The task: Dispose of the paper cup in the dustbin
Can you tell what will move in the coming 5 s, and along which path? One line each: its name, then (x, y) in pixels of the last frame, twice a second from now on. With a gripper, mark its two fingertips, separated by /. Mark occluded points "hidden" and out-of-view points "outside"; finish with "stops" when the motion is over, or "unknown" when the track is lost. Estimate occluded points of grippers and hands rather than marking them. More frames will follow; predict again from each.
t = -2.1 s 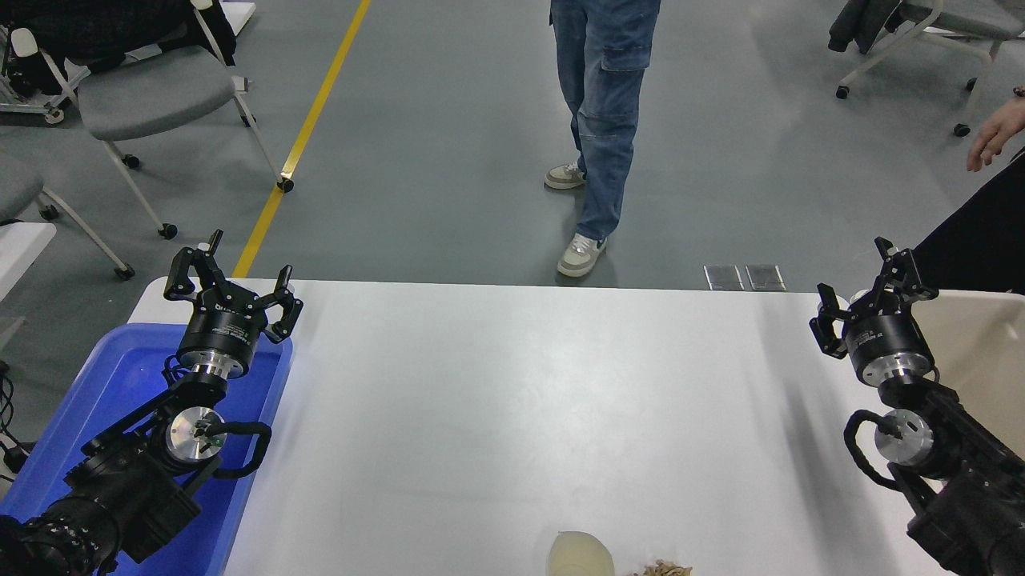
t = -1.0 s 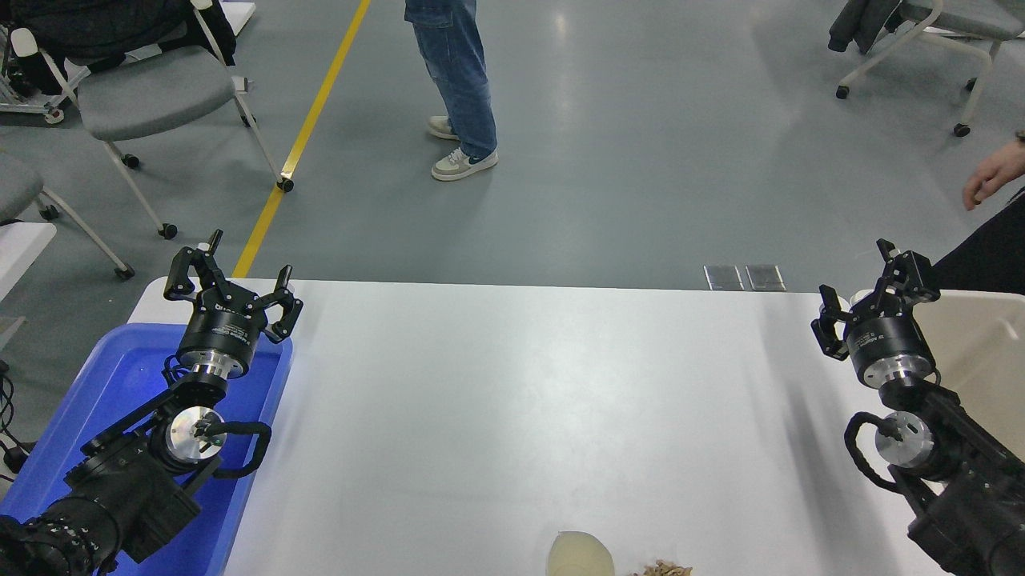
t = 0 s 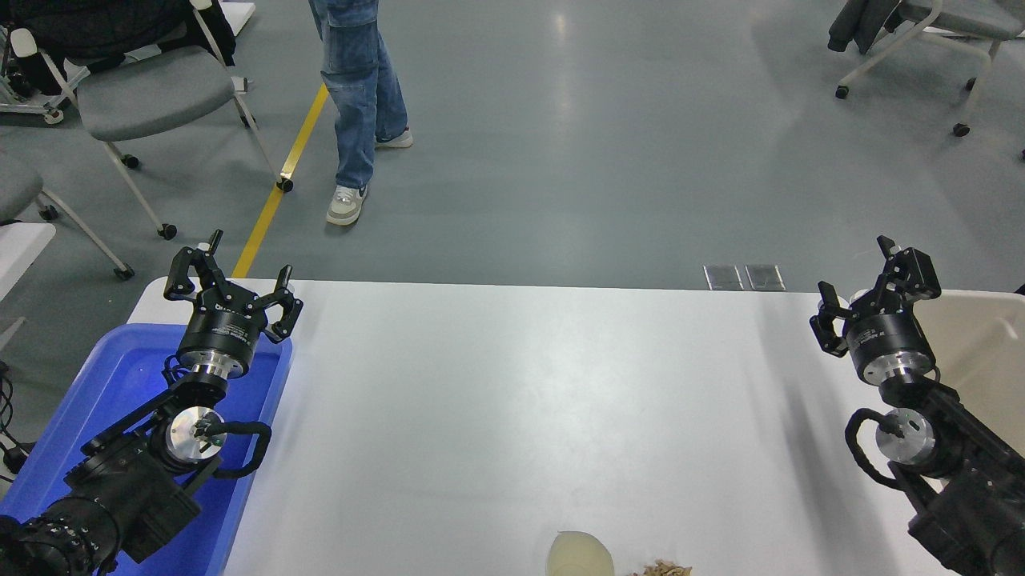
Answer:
white paper cup: (580, 563) (580, 563) (580, 563) (580, 563) (580, 563) (580, 563) (580, 563) (584, 562) (583, 563) (584, 520) (575, 437)
robot's right gripper: (886, 234)/(830, 275) (821, 193)/(786, 251) (675, 255)/(704, 295) (562, 370)/(611, 346) (569, 530)/(592, 463) outside/(602, 513) (586, 556)/(588, 551) (578, 553)/(578, 553) (577, 560)/(577, 560) (587, 496)/(587, 496) (574, 415)/(574, 415)

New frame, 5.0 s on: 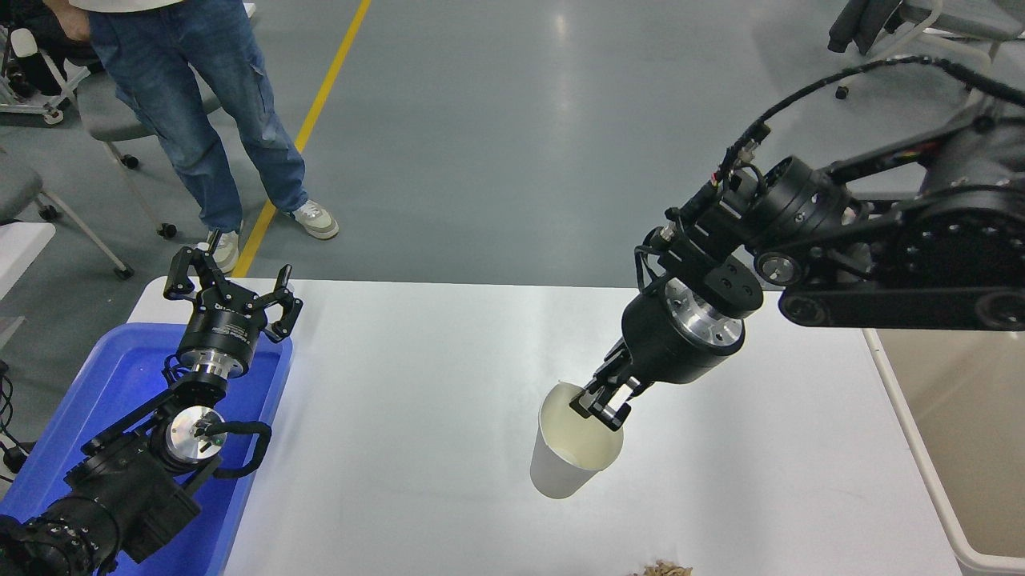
white paper cup: (575, 440) (586, 320) (781, 233) (919, 274) (1006, 350) (1014, 406) (1012, 424) hidden hidden hidden hidden
robot's right gripper: (574, 417)/(574, 417) (596, 301)/(596, 301) (816, 194)/(816, 194) (972, 272)/(972, 272) outside outside outside (1014, 409)/outside (1023, 366)/outside (1023, 325)/outside (953, 231)/(916, 287)

